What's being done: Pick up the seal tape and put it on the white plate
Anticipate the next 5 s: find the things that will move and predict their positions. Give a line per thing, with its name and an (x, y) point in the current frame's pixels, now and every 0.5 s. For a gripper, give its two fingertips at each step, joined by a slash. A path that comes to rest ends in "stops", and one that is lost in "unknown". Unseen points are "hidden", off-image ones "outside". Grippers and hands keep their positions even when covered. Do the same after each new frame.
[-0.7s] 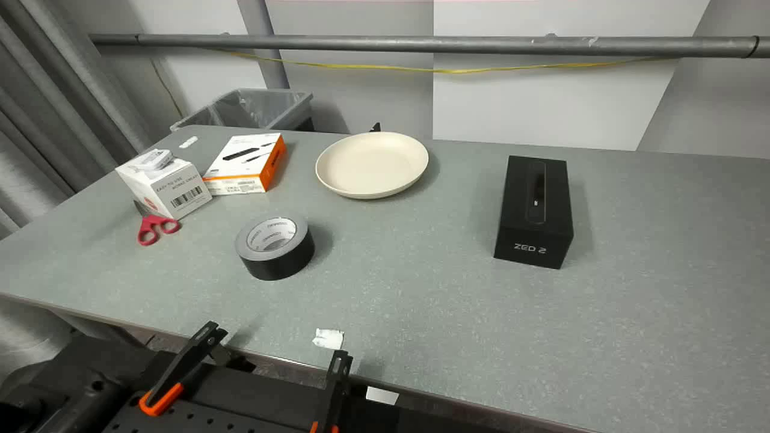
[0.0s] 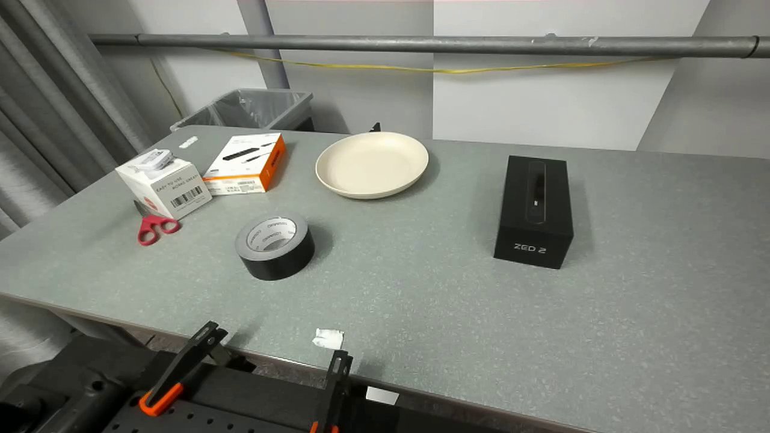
black duct tape roll: (274, 247) (274, 247) (274, 247) (274, 247) (274, 247) (274, 247) (274, 247) (274, 247) (274, 247) (275, 245) (310, 200)
gripper: outside outside/(257, 29) (338, 3)/(258, 33) (332, 105)/(258, 120) (326, 164)/(262, 174) (321, 192)/(265, 203) (320, 196)/(265, 207) (326, 218)/(272, 231) (325, 228)/(281, 239) (312, 239)/(298, 242) (341, 205)/(328, 205)

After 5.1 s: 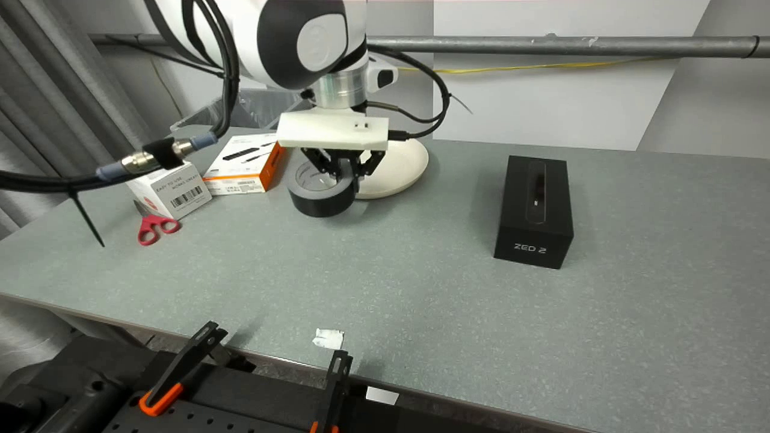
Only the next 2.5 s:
black duct tape roll: (321, 185) (338, 163) (355, 141) (365, 137) (369, 149) (371, 158)
gripper: (355, 188)/(342, 188) (364, 179)/(351, 179) (378, 158)/(365, 157) (399, 138)/(388, 136) (392, 160)/(381, 158) (398, 166)/(386, 163)

